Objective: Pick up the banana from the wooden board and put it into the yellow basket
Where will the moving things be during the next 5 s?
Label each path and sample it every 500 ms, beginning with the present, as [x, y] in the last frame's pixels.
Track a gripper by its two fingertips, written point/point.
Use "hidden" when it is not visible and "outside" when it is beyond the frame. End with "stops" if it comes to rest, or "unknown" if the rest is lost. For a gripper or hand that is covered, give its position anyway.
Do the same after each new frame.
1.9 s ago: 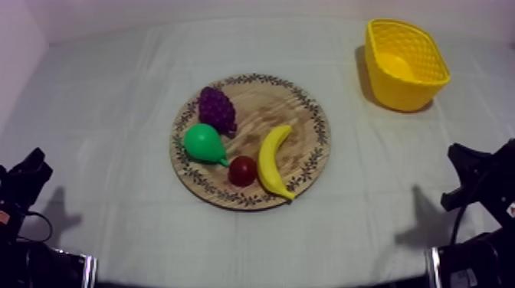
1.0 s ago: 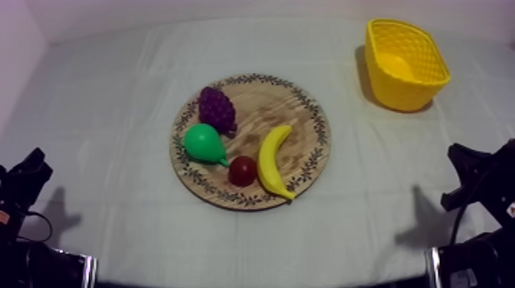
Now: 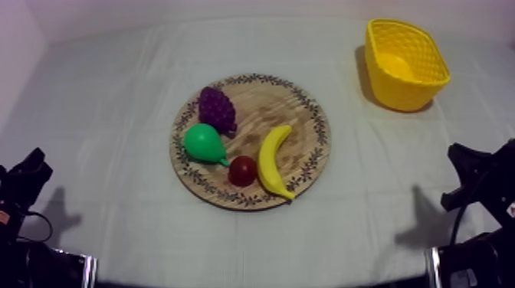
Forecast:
robot's right gripper: [451, 149]/[452, 148] [451, 149]/[452, 148] [454, 147]/[454, 146] [463, 117]/[464, 117] [463, 74]/[463, 74] [451, 36]/[451, 36] [401, 61]/[402, 60] [344, 107]/[345, 107] [308, 121]/[309, 121] [298, 126]/[300, 125] [288, 137]/[306, 128]

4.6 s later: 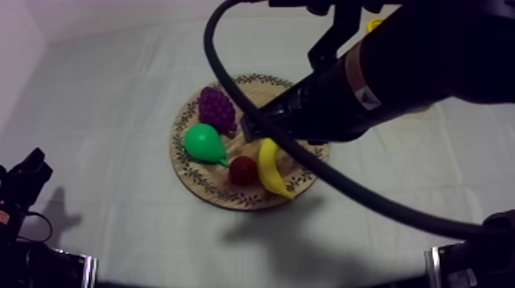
yellow banana: [272, 162] [272, 162] [272, 162] [272, 162] [272, 162] [272, 162] [272, 162] [272, 164] [293, 148] [319, 96] [363, 66]
robot's right gripper: [297, 128]/[300, 126] [283, 142]/[309, 129] [266, 152]/[321, 125] [264, 151]/[315, 130] [253, 146]/[303, 132] [248, 147]/[298, 137] [248, 148]/[293, 141] [256, 157]/[287, 147] [275, 140]/[294, 136] [298, 87]/[318, 84] [343, 32]/[362, 33]

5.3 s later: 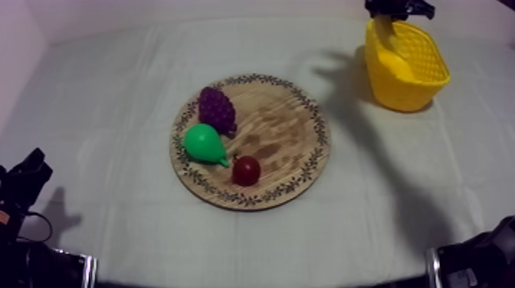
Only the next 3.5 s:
yellow banana: [390, 47] [405, 51] [403, 66] [397, 71] stops
robot's right gripper: [370, 17]/[387, 20] [400, 21]/[417, 25] [394, 22]/[429, 32] [445, 4]/[457, 10] [462, 47]/[474, 52] [457, 117]/[459, 116] [454, 146]/[455, 145] [457, 148]/[457, 147]

